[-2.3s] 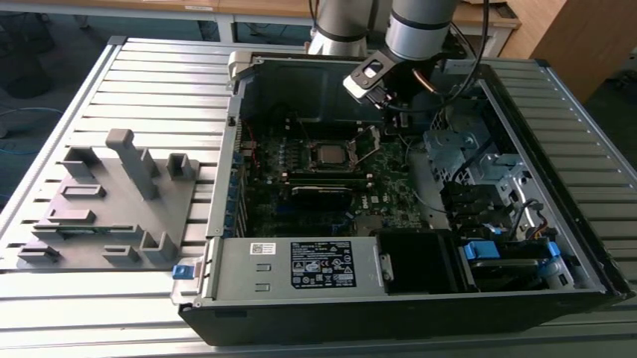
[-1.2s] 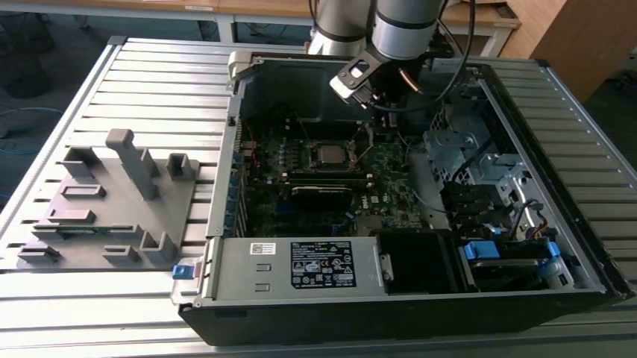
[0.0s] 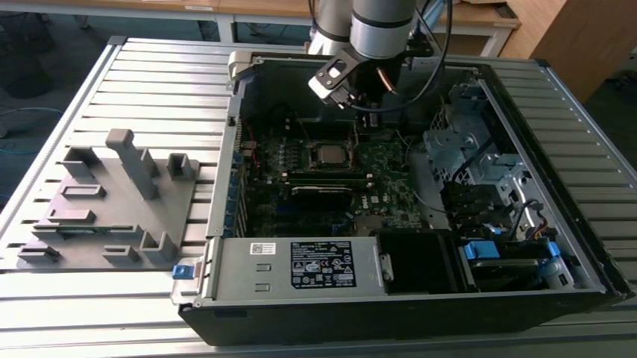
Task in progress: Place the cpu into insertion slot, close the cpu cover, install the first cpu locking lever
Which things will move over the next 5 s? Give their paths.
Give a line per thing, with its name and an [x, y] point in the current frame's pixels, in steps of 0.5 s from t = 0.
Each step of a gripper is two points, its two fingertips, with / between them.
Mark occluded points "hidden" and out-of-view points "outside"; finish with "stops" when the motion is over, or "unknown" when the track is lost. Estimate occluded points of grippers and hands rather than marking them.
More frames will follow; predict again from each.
metal cpu locking lever: [355, 144] [340, 151] [331, 155] stops
gripper: [363, 139]/[363, 139] [356, 140]/[356, 140] [354, 140]/[354, 140] [353, 140]/[353, 140] [347, 141]/[347, 140] stops

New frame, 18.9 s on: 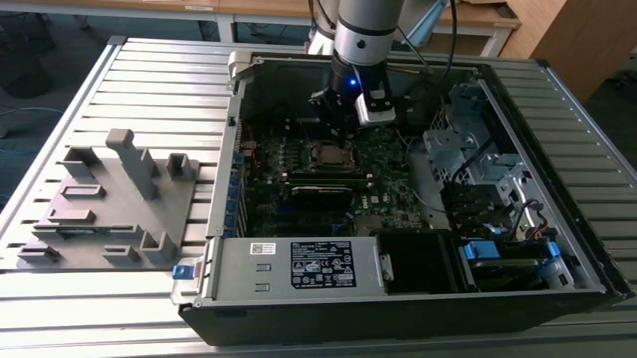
gripper: [343, 145]/[343, 145] [343, 145]/[343, 145] [343, 145]/[343, 145] [343, 145]/[343, 145] [343, 145]/[343, 145] [340, 146]/[340, 146] [338, 147]/[338, 147] [333, 149]/[333, 149] [328, 150]/[328, 150] [324, 151]/[324, 151] [322, 152]/[322, 152]

